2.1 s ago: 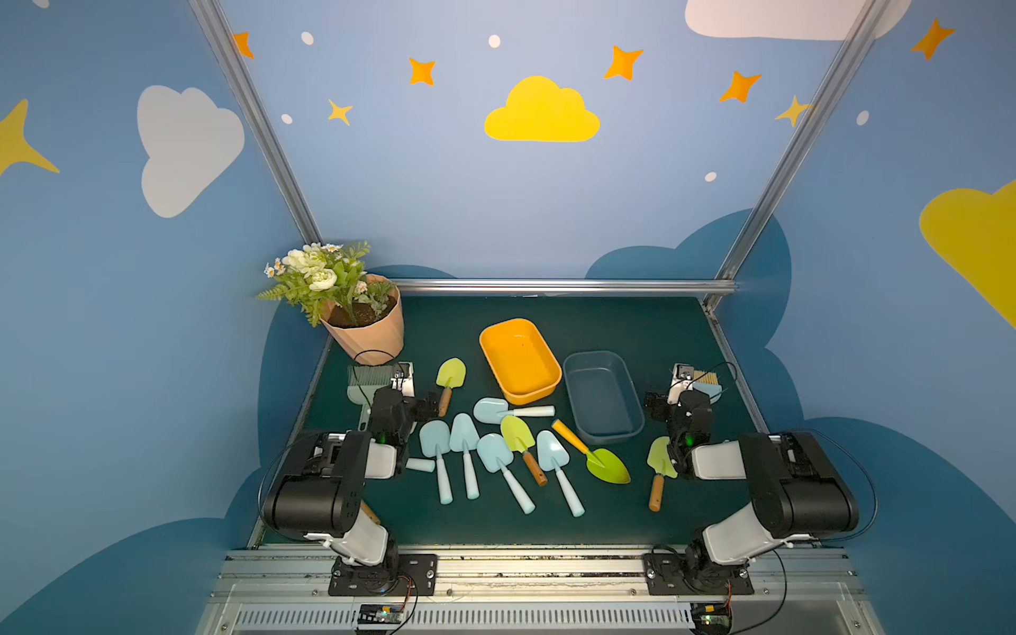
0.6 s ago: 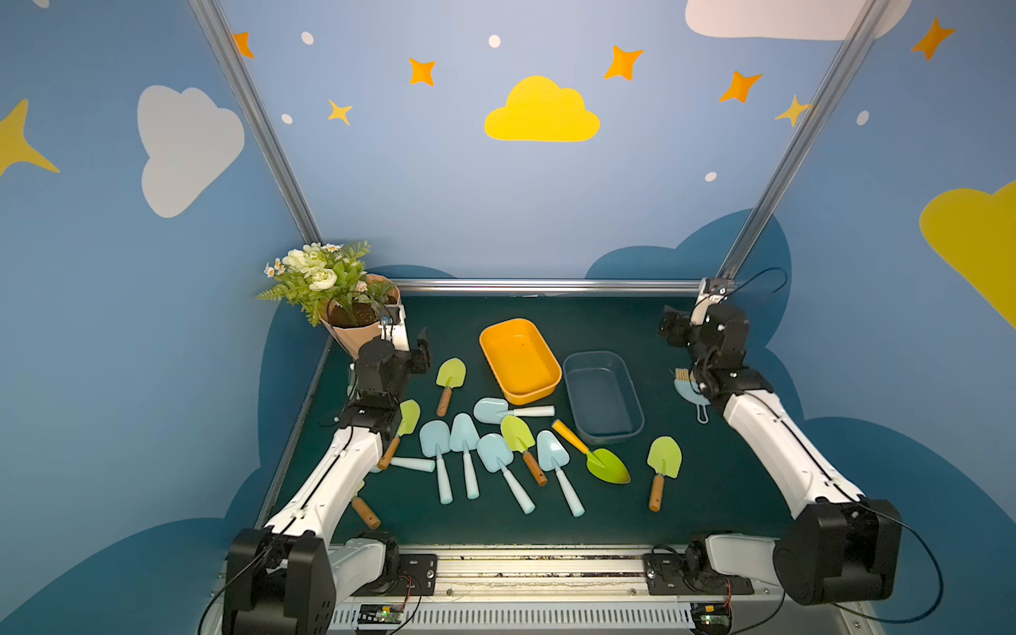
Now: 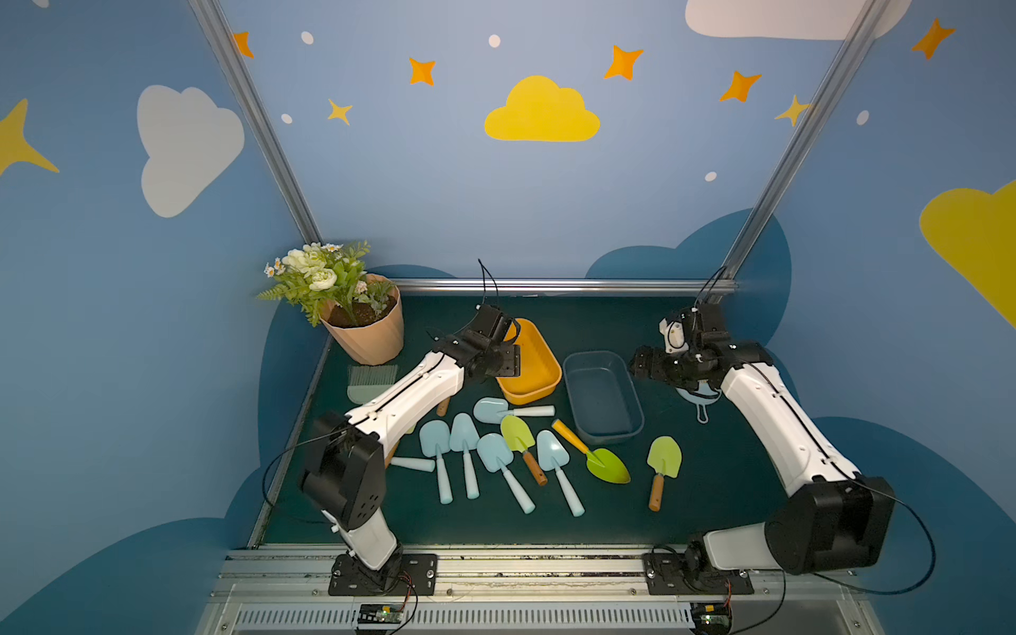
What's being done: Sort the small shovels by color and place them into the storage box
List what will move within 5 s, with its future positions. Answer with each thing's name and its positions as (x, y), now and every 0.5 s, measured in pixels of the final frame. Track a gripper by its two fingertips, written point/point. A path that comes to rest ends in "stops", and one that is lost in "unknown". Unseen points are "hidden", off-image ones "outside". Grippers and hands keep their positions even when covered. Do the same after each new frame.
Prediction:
dark blue storage box: (603, 397) (603, 397) (604, 397) (605, 397) (608, 398) (608, 398) (608, 387) (610, 360) (602, 367) stops
right gripper: (633, 375)/(640, 352) (622, 386)/(640, 378) (619, 392)/(643, 390) (621, 394)/(645, 393) (625, 397)/(646, 397) (629, 400)/(643, 400) (637, 394)/(645, 394) (638, 367)/(646, 367) (629, 370)/(637, 370) (627, 373)/(642, 373) (628, 367)/(649, 368)

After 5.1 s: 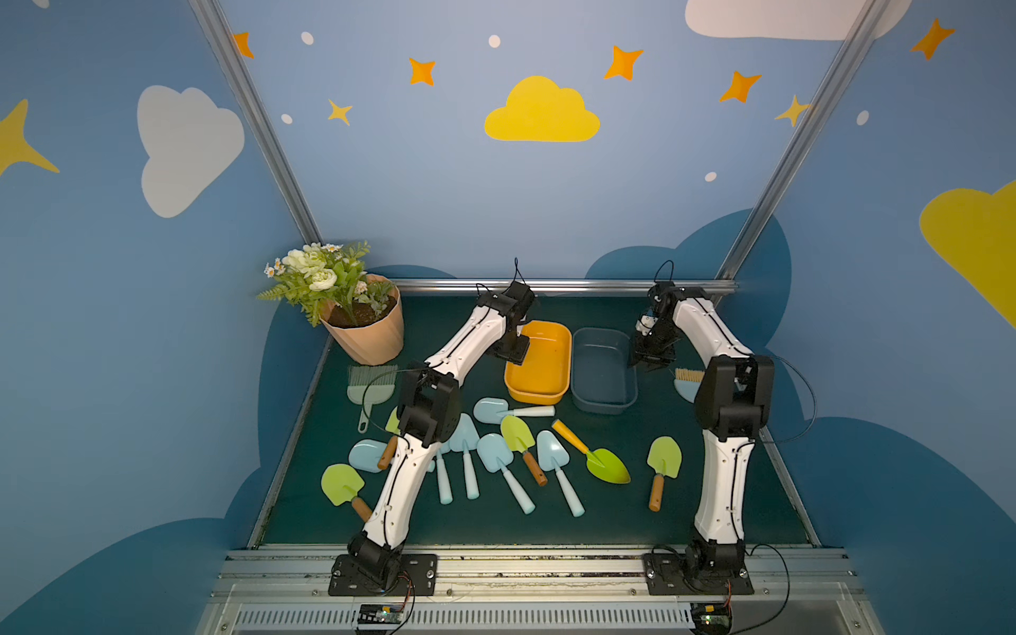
left gripper: (498, 359)/(521, 362) (475, 343)/(498, 344) (421, 430)/(448, 430) (421, 480)/(450, 477) (426, 495)/(456, 490) (430, 493)/(459, 488) (430, 492)/(458, 487) (434, 491)/(453, 487) stops
right gripper: (629, 365)/(651, 367) (652, 333)/(678, 337) (616, 391)/(643, 394) (611, 407)/(640, 410) (611, 410)/(640, 413) stops

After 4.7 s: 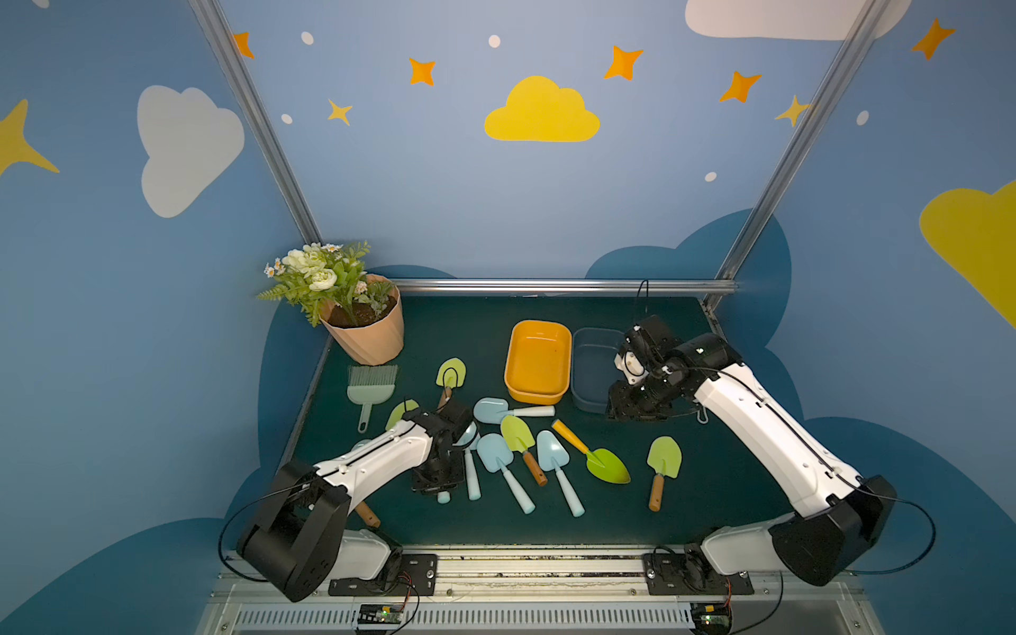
light blue shovel: (443, 457) (446, 448) (457, 420) (503, 379) (552, 350) (570, 353) (589, 356) (600, 360) (598, 366) stops
left gripper: (438, 489)/(449, 487) (438, 481)/(449, 481) (448, 455)/(459, 455) (491, 411)/(502, 412) (538, 378)/(549, 380) (558, 379)/(569, 380) (579, 379)/(588, 381) (590, 382)/(600, 384) (589, 388)/(599, 389) stops
right gripper: (608, 414)/(637, 418) (605, 418)/(633, 419) (608, 416)/(637, 419) (618, 419)/(646, 422) (630, 423)/(659, 426) (643, 424)/(672, 428) (655, 425)/(685, 429) (663, 427)/(693, 431) stops

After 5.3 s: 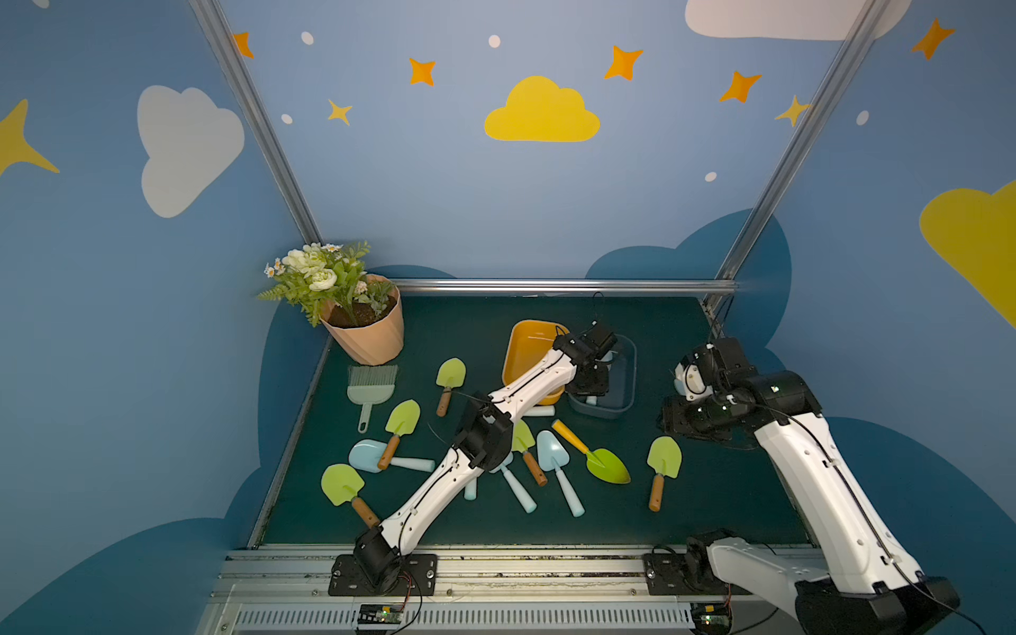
green shovel with wooden handle: (662, 470) (662, 470) (662, 470) (662, 470) (662, 470) (662, 470) (664, 470) (667, 471) (672, 465) (675, 425) (636, 364)
left gripper: (583, 392)/(603, 394) (586, 372)/(610, 374) (537, 368)/(564, 370) (437, 421)/(464, 421) (419, 443)/(448, 442) (421, 444)/(449, 442) stops
right gripper: (662, 430)/(692, 435) (659, 429)/(690, 436) (653, 434)/(687, 451) (648, 456)/(684, 475) (642, 469)/(678, 489) (644, 476)/(676, 496) (649, 479)/(675, 496) (654, 482)/(672, 492) (659, 479)/(672, 483) (663, 444)/(676, 447) (627, 385)/(640, 387)

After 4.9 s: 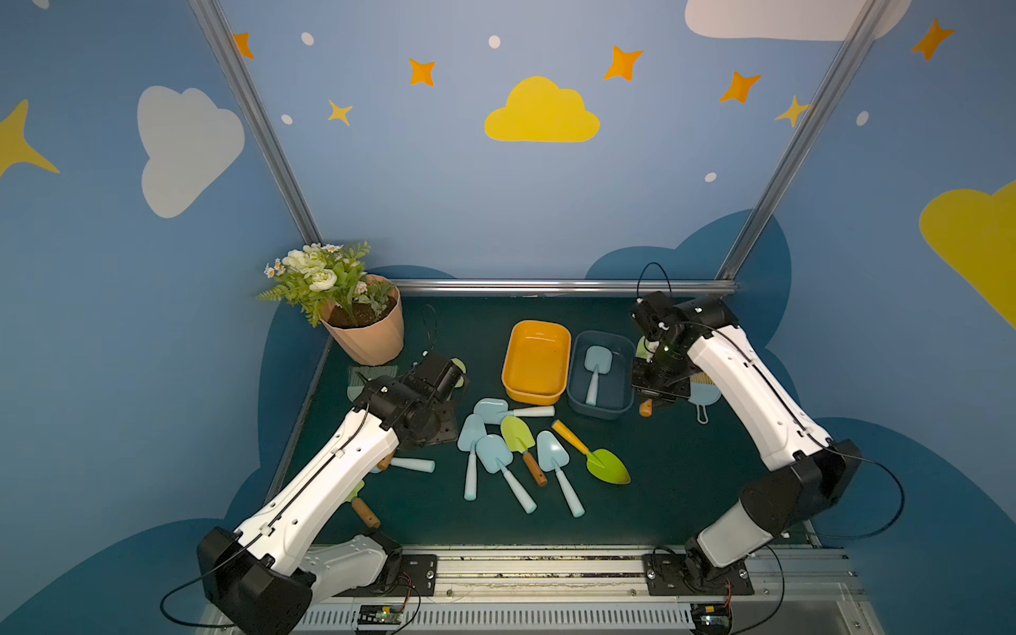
green shovel with wooden handle: (649, 371) (581, 335) (564, 343) (546, 351) (543, 358) stops
left gripper: (427, 441)/(456, 440) (430, 437)/(459, 435) (428, 438)/(457, 436) (426, 439)/(454, 438) (424, 440)/(453, 438) (424, 440)/(452, 438) (424, 440)/(452, 438) (422, 440)/(451, 437) (421, 440)/(450, 437) (417, 449)/(444, 438) (404, 461)/(439, 440)
right gripper: (641, 394)/(654, 395) (571, 351)/(583, 352) (553, 358)/(564, 360) (535, 365)/(545, 368) (533, 372)/(543, 375) (535, 377)/(544, 380) (531, 375)/(551, 382) (535, 363)/(558, 370) (539, 350)/(564, 358) (557, 372)/(585, 377) (591, 401)/(620, 404)

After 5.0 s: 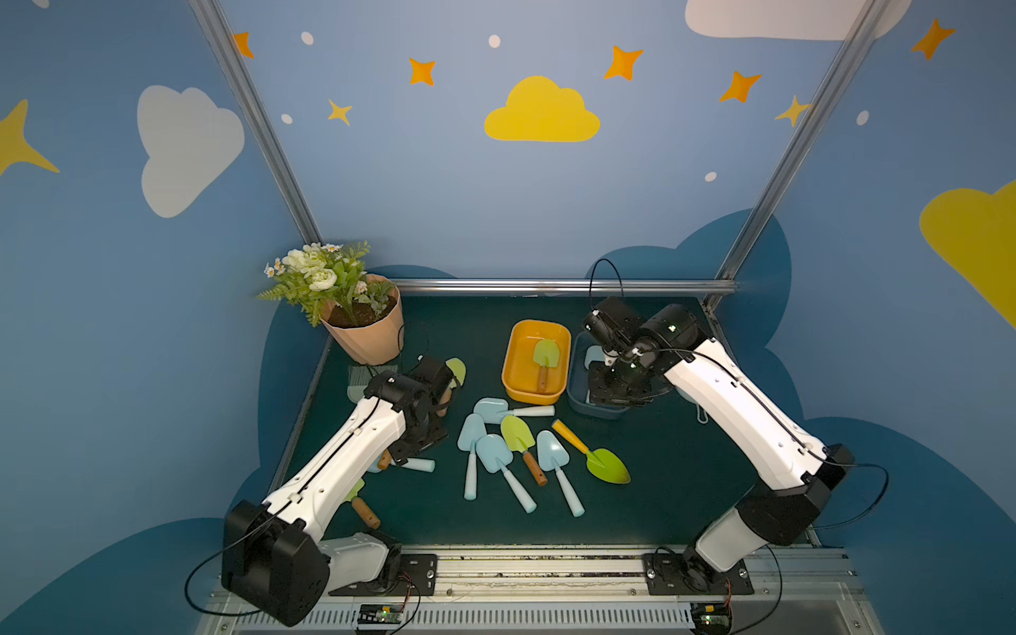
left gripper: (405, 460)/(440, 440) (399, 467)/(432, 441) (395, 453)/(428, 431) (387, 412)/(423, 411) (379, 435)/(413, 433) (376, 437)/(408, 437) (379, 443)/(408, 441) (381, 443)/(408, 442) stops
right gripper: (589, 400)/(618, 403) (609, 409)/(638, 412) (620, 414)/(649, 417) stops

